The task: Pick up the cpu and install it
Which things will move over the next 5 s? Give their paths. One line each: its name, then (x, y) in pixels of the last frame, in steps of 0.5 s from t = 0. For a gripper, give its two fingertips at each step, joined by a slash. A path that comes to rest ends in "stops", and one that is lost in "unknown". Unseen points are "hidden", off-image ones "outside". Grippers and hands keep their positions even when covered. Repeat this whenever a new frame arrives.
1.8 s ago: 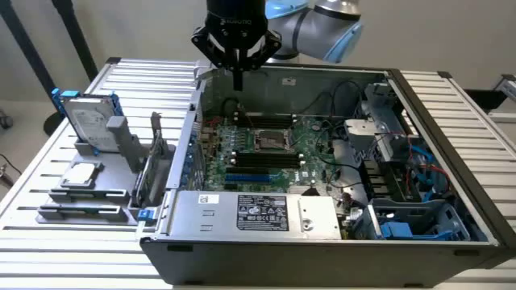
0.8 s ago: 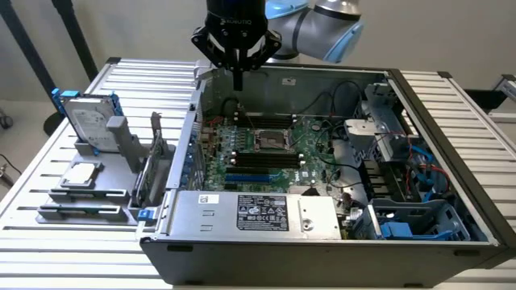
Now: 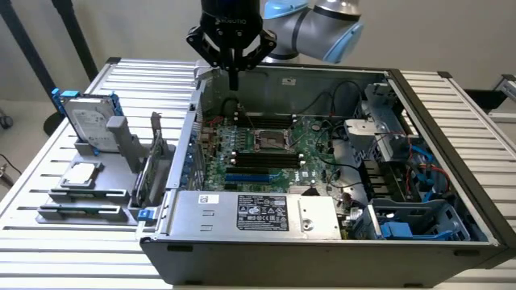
gripper: (235, 91)/(234, 91) (221, 91)/(221, 90) (208, 90)/(207, 90) (194, 90)/(194, 90) (180, 90)/(180, 90) (167, 90)/(166, 89) (153, 90)/(153, 90) (140, 91)/(139, 91) (126, 91)/(126, 91) (113, 92)/(113, 92) (100, 93)/(99, 93)

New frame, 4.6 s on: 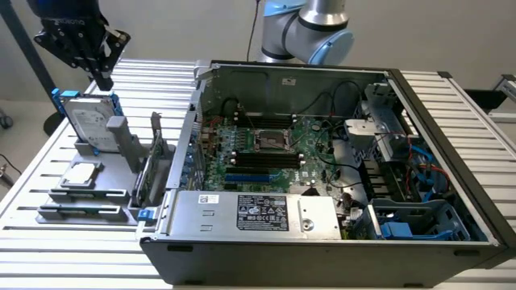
gripper: (110, 92)/(110, 92) (97, 93)/(97, 93) (84, 95)/(83, 95) (71, 98)/(71, 98) (59, 102)/(59, 102) (53, 105)/(53, 105) (53, 105)/(53, 105) (53, 105)/(53, 105) (55, 105)/(51, 105) (61, 105)/(45, 104) (66, 106)/(38, 104)

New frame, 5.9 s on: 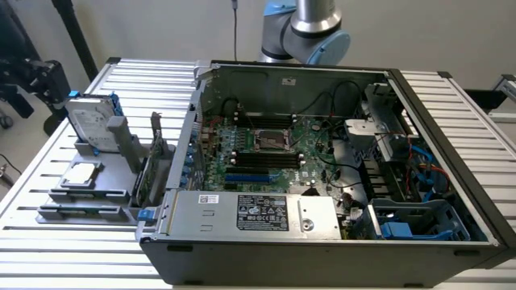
gripper: (66, 121)/(34, 119) (68, 126)/(37, 124) (71, 130)/(40, 128) (74, 133)/(43, 132) (76, 137)/(45, 136) (79, 140)/(48, 139) (81, 143)/(50, 143) (83, 147)/(52, 147) (84, 149)/(54, 150) (86, 152)/(56, 152) (86, 154)/(56, 154)

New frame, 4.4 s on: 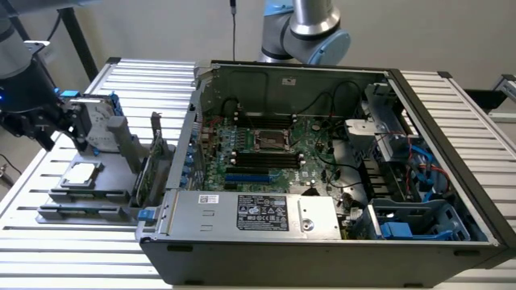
gripper: (86, 151)/(56, 152) (86, 154)/(56, 153) (87, 156)/(57, 156) (89, 159)/(60, 159) (91, 163)/(62, 162) (92, 166)/(65, 164) (94, 169)/(67, 167) (95, 171)/(68, 169) (96, 173)/(69, 171) (98, 174)/(71, 172) (99, 176)/(72, 174)

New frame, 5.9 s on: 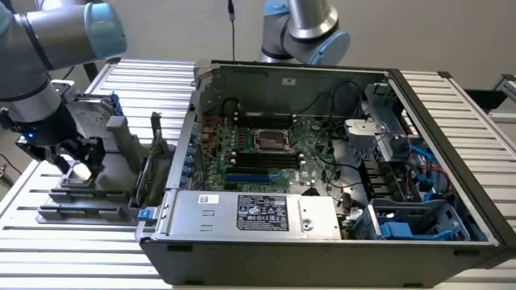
square silver CPU: (81, 173) (81, 173) (81, 173) (81, 173) (81, 173) (81, 173) (81, 173) (81, 173) (81, 172) (78, 170) (75, 164)

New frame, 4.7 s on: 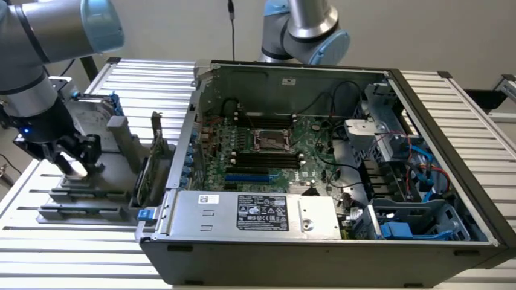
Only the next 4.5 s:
square silver CPU: (77, 168) (73, 162) (69, 154) (65, 146) (65, 137) (66, 129) (68, 120) (74, 110) (81, 100) (91, 91)
gripper: (93, 174)/(71, 173) (89, 167)/(66, 166) (86, 160)/(62, 159) (83, 152)/(59, 152) (82, 144)/(56, 143) (84, 135)/(57, 135) (86, 126)/(59, 125) (92, 116)/(63, 115) (100, 106)/(71, 105) (110, 97)/(80, 96)

